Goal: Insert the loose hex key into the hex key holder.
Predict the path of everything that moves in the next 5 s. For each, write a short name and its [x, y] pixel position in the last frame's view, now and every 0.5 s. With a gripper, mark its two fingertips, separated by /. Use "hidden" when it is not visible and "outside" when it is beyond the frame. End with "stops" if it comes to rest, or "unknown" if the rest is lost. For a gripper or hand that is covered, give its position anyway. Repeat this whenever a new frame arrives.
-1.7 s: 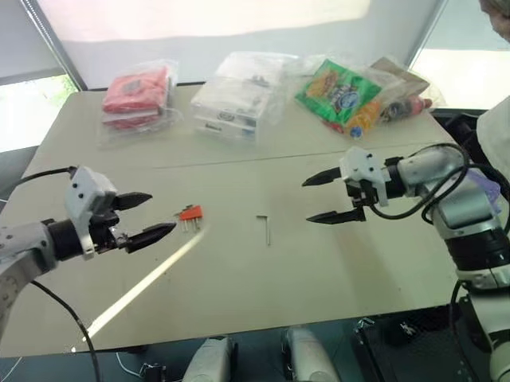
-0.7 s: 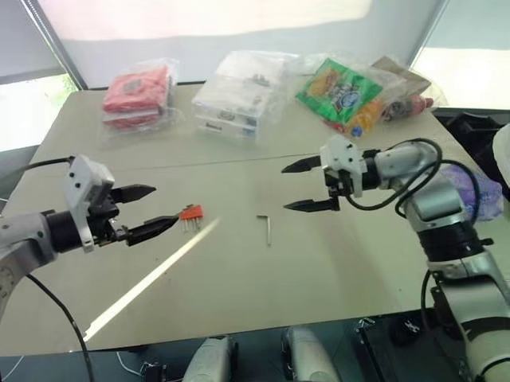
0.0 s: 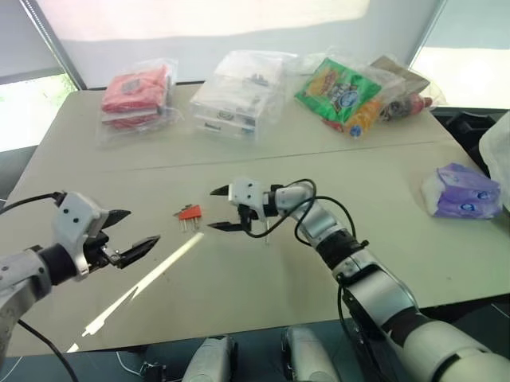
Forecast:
orange hex key holder: [190, 215] [186, 216] [182, 217] [180, 218] [182, 218] [180, 217] [185, 205] [196, 177] [203, 161] stops
left gripper: [131, 212]/[160, 236] [120, 219]/[153, 241] [109, 227]/[145, 245] [101, 232]/[139, 248] [102, 225]/[139, 242] [104, 221]/[141, 239] [124, 206]/[158, 224] [171, 170]/[197, 191] [201, 150]/[222, 172] [207, 154]/[222, 168] [214, 158]/[223, 164]
right gripper: [210, 193]/[206, 225] [200, 197]/[196, 229] [190, 201]/[186, 233] [183, 205]/[179, 235] [190, 205]/[182, 231] [191, 209]/[182, 226] [194, 198]/[192, 209] [205, 167]/[207, 181] [211, 149]/[216, 166] stops

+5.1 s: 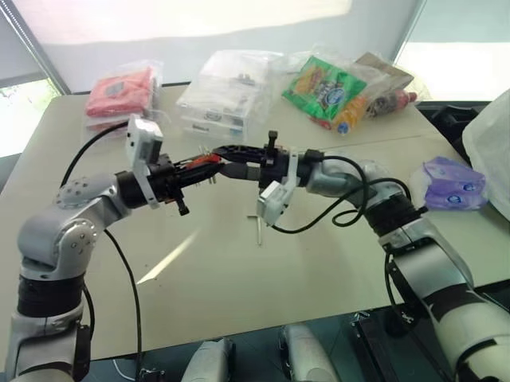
orange hex key holder: [204, 164] [198, 170] [192, 173] [186, 173] [181, 172] [199, 177] [205, 177] stops
silver L-shaped hex key: [257, 227] [260, 227] [262, 227] [265, 228] [269, 229] [239, 145] [226, 137] [218, 147] stops
left gripper: [214, 158]/[224, 164] [209, 163]/[218, 168] [203, 167]/[211, 171] [196, 167]/[204, 171] [192, 165]/[199, 169] [209, 170]/[218, 175] [215, 171]/[224, 176] stops
right gripper: [212, 150]/[218, 169] [244, 163]/[241, 193] [259, 187]/[251, 217] [264, 209]/[256, 228] [269, 216]/[267, 221] [237, 129]/[238, 134] [222, 120]/[223, 126] [212, 130]/[213, 135] stops

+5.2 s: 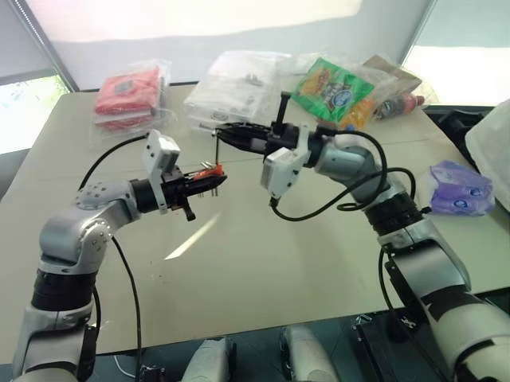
orange hex key holder: [208, 176] [206, 176] [206, 176] [206, 176] [207, 176] [207, 177] [209, 177] [214, 181] [245, 179] [272, 201] [274, 209]
silver L-shaped hex key: [217, 146] [215, 142] [218, 148] [217, 149] [216, 148] [218, 150] [218, 158] [224, 182] [255, 180] [281, 202] [282, 211]
left gripper: [219, 171]/[228, 177] [216, 171]/[225, 177] [216, 171]/[225, 176] [216, 171]/[225, 176] [217, 171]/[226, 176] [217, 172]/[226, 177] [218, 173]/[227, 177] [223, 177]/[232, 181] [254, 174]/[262, 177] [278, 194]/[285, 197] [278, 202]/[293, 205]
right gripper: [214, 128]/[215, 134] [213, 123]/[214, 130] [216, 130]/[217, 136] [215, 130]/[216, 137] [214, 130]/[215, 137] [216, 132]/[217, 138] [215, 139]/[216, 146] [229, 147]/[230, 188] [301, 193]/[294, 223] [324, 208]/[314, 234] [326, 206]/[315, 233]

